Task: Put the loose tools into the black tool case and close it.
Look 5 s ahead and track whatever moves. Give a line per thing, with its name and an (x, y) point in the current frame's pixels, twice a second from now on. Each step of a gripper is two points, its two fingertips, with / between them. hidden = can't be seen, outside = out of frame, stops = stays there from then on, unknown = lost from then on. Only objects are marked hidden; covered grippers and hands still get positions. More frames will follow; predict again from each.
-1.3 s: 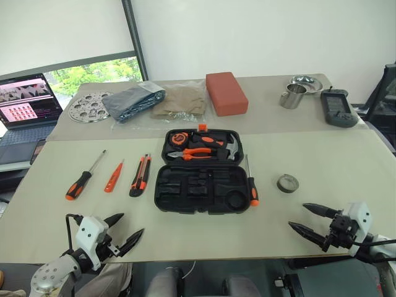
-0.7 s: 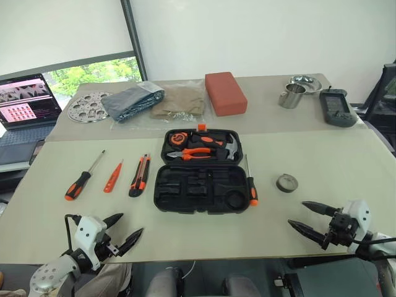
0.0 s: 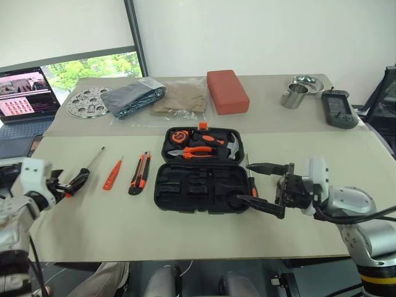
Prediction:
black and orange Phillips screwdriver: (81, 178) (115, 170) (149, 163) (181, 161) (183, 163) (184, 164) stops
left gripper: (64, 170)/(88, 174) (106, 165)/(123, 169) (149, 160)/(157, 164) (187, 160)/(189, 165) (190, 161)/(190, 166) (192, 162)/(192, 167) (194, 161)/(193, 167) (197, 159)/(195, 165) (200, 159)/(198, 164) (203, 160)/(201, 165) (206, 161)/(204, 165)
right gripper: (246, 166)/(236, 196) (261, 168)/(249, 195) (276, 170)/(262, 194) (287, 170)/(272, 193) (286, 167)/(270, 191) (284, 165)/(269, 189) (282, 163)/(267, 188) (281, 163)/(266, 188) stops

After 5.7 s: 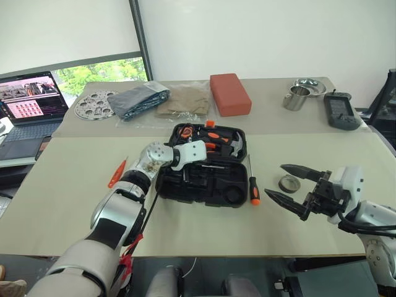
black and orange Phillips screwdriver: (187, 164) (186, 165) (185, 164) (185, 164) (184, 163) (183, 163) (182, 163) (181, 163) stops
black and orange flathead screwdriver: (252, 186) (252, 185) (251, 185) (250, 185) (249, 184) (251, 183) (252, 181) (254, 179) (254, 178) (270, 144) (215, 167)
orange voltage tester pen: (118, 174) (117, 175) (114, 175) (113, 175) (111, 176) (111, 176) (110, 176) (109, 176) (109, 176) (107, 177) (106, 178)
black and orange utility knife: (144, 174) (143, 174) (141, 174) (139, 174) (139, 174) (138, 175) (137, 175) (136, 175) (136, 175) (134, 176) (133, 176)
roll of black tape: (289, 184) (288, 184) (286, 183) (286, 183) (285, 183) (284, 182) (284, 181) (283, 181) (283, 181) (282, 179) hidden
black tool case: (204, 166) (203, 167) (201, 166) (200, 166) (199, 165) (198, 165) (197, 165) stops
left gripper: (207, 163)/(205, 168) (209, 165)/(207, 170) (209, 163)/(207, 168) (190, 150)/(189, 156) (152, 157)/(151, 160) (145, 155)/(144, 163) (144, 155)/(143, 169) (142, 155)/(141, 174) (145, 155)/(144, 176) (134, 159)/(136, 178) (115, 163)/(119, 181)
right gripper: (280, 166)/(264, 189) (280, 165)/(264, 189) (280, 164)/(264, 188) (274, 169)/(259, 190) (263, 184)/(246, 201) (264, 185)/(246, 198) (267, 185)/(249, 194) (270, 184)/(251, 190) (260, 178)/(250, 183) (277, 152)/(267, 155) (216, 162)/(214, 172)

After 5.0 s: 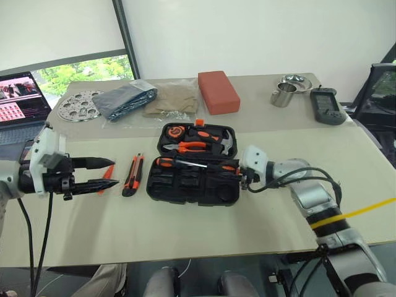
black and orange flathead screwdriver: (215, 167) (211, 170) (209, 173) (210, 176) (210, 178) (210, 179) (210, 179) (210, 179) (214, 179) stops
left gripper: (115, 163)/(119, 181) (111, 163)/(116, 182) (112, 163)/(117, 181) (115, 161)/(120, 180) (117, 160)/(121, 178) (118, 159)/(123, 177) (121, 160)/(125, 178) (119, 160)/(123, 178) (155, 145)/(161, 160) (170, 151)/(175, 162) (181, 159)/(183, 166)
right gripper: (216, 162)/(214, 172) (214, 165)/(212, 175) (213, 167)/(213, 179) (213, 167)/(215, 184) (212, 163)/(213, 176) (207, 164)/(206, 170) (202, 175)/(201, 178) (201, 176)/(200, 180) (204, 158)/(204, 161) (229, 160)/(226, 169) (251, 161)/(242, 178)

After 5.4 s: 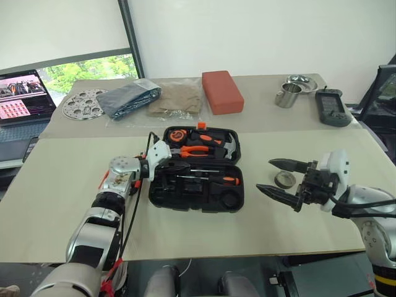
orange voltage tester pen: (108, 176) (109, 176) (109, 176) (110, 175) (109, 174) (136, 175) (170, 176) (176, 178) stops
left gripper: (189, 165)/(189, 169) (191, 165)/(189, 169) (157, 163)/(164, 171) (104, 163)/(123, 174) (102, 173)/(117, 177) (131, 174)/(140, 179) (166, 172)/(168, 181) (174, 172)/(175, 183) (172, 174)/(173, 185) (173, 172)/(172, 189) (177, 170)/(176, 187)
right gripper: (269, 161)/(256, 185) (265, 161)/(252, 186) (256, 156)/(245, 182) (245, 153)/(237, 180) (246, 152)/(239, 179) (250, 153)/(243, 181) (254, 155)/(247, 183) (257, 156)/(249, 184) stops

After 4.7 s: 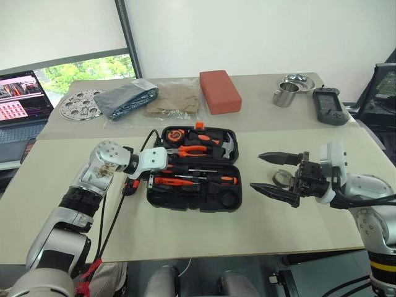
black and orange utility knife: (134, 175) (134, 175) (134, 175) (134, 175) (134, 175) (137, 174) (139, 173) (160, 180) (180, 187) (186, 198) (183, 195)
left gripper: (174, 170)/(173, 191) (178, 173)/(177, 185) (179, 178)/(178, 182) (177, 174)/(177, 178) (172, 161)/(174, 166) (149, 168)/(162, 171) (132, 174)/(152, 176) (153, 177)/(163, 185) (174, 179)/(174, 194) (178, 192)/(179, 206) (175, 189)/(175, 203)

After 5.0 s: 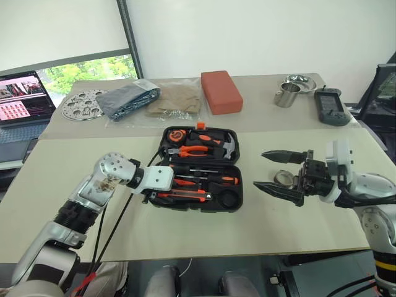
roll of black tape: (284, 179) (285, 179) (285, 179) (285, 179) (284, 179) (285, 179) (286, 180) (285, 179) (279, 182) (243, 187) (228, 192)
left gripper: (175, 189)/(175, 203) (180, 177)/(179, 197) (184, 162)/(182, 189) (194, 169)/(192, 188) (198, 190)/(196, 194) (199, 193)/(197, 197) (200, 178)/(198, 188) (191, 146)/(188, 176) (180, 155)/(178, 186) (177, 159)/(174, 191) (176, 161)/(173, 193)
right gripper: (261, 154)/(253, 183) (261, 155)/(253, 183) (261, 157)/(253, 185) (262, 157)/(254, 184) (265, 157)/(256, 184) (265, 157)/(257, 185) (271, 163)/(261, 189) (280, 171)/(271, 189) (274, 179)/(270, 188) (241, 187)/(237, 196) (227, 194)/(222, 203)

